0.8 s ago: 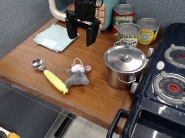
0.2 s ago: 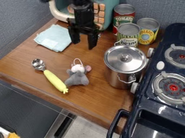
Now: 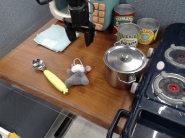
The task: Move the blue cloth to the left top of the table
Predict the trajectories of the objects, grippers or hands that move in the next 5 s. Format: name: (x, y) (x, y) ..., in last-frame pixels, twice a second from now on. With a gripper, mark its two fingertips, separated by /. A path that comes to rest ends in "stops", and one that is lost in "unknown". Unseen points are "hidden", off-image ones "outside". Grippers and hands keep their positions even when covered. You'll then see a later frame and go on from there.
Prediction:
light blue cloth: (56, 38) (56, 38) (56, 38) (56, 38) (57, 38) (65, 41) (80, 46) (91, 49) (85, 46) (70, 42) (48, 40)
black robot gripper: (73, 41)/(88, 46) (64, 37)/(79, 41) (54, 35)/(69, 39) (51, 37)/(65, 41) (51, 39)/(64, 43) (60, 42)/(73, 47) (75, 46)/(89, 52) (86, 49)/(100, 55) (78, 46)/(92, 51) (63, 43)/(78, 47) (41, 42)/(57, 44)

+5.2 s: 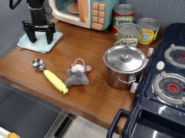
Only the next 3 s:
light blue cloth: (40, 39) (45, 40) (57, 41) (59, 41) stops
black robot gripper: (34, 42)/(49, 44) (39, 40)/(54, 44) (52, 41)/(66, 45) (53, 42)/(67, 46) (53, 43)/(67, 46) (52, 31)/(68, 36) (58, 28)/(74, 34)

